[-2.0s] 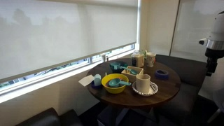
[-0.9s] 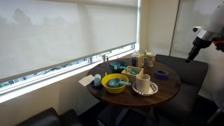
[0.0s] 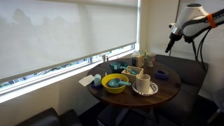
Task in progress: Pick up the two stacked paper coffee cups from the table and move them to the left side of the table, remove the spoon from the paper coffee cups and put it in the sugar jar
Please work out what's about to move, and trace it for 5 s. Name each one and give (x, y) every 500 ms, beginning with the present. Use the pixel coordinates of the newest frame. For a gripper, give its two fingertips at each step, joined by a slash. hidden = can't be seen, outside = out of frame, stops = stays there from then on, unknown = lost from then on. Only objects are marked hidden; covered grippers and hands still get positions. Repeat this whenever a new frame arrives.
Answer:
stacked patterned paper coffee cups: (151, 59) (151, 59) (150, 59) (149, 59) (148, 59) (148, 59) (148, 59) (148, 59) (146, 58) (144, 58) (144, 57)
white plastic spoon: (148, 57) (148, 57) (148, 57) (147, 57) (146, 57) (146, 57) (146, 57) (146, 57) (144, 56) (141, 55) (141, 55)
gripper: (169, 46)/(166, 52) (167, 45)/(165, 50) (158, 50)/(157, 56) (154, 55)/(153, 60) (152, 52)/(151, 58) (150, 53)/(150, 59) (149, 56)/(148, 60) (150, 59)/(150, 59) (152, 53)/(152, 54) (147, 53)/(147, 53) (146, 55)/(146, 55)

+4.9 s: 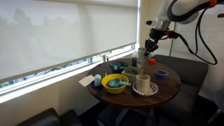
stacked patterned paper coffee cups: (142, 57) (147, 58) (158, 62) (168, 67) (169, 69) (167, 73) (166, 76) stops
white plastic spoon: (140, 55) (144, 55) (154, 60) (165, 65) (165, 67) (163, 70) (161, 73) stops
gripper: (146, 55)/(146, 56) (148, 56)/(149, 57) (161, 58)/(161, 59) (171, 66)/(171, 66) (173, 70)/(173, 70) (168, 69)/(168, 70) (166, 66)/(166, 71) (165, 54)/(167, 61) (162, 55)/(167, 62) (159, 60)/(164, 64) (159, 65)/(160, 67)

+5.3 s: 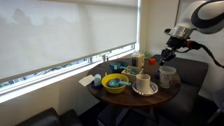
white plastic spoon: (162, 73) (162, 65) (162, 52) (162, 44) (159, 41) (156, 41) (151, 41) (149, 41) (142, 42) (138, 47) (138, 50)
gripper: (160, 65)/(160, 65) (160, 59)/(160, 59) (164, 43)/(164, 43) (164, 37)/(164, 37) (166, 29)/(166, 29) (157, 34)/(157, 34) (152, 35)/(152, 35) (150, 34)/(150, 34) (144, 36)/(144, 35) (139, 41)/(139, 41) (140, 44)/(140, 44)

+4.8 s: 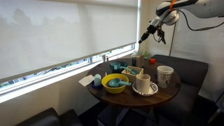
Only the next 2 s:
white plastic spoon: (138, 49) (138, 50) (139, 52) (139, 53) (139, 54)
gripper: (139, 44)/(139, 44) (140, 45)/(140, 44) (139, 47)/(139, 47) (145, 50)/(143, 50) (147, 48)/(144, 48)

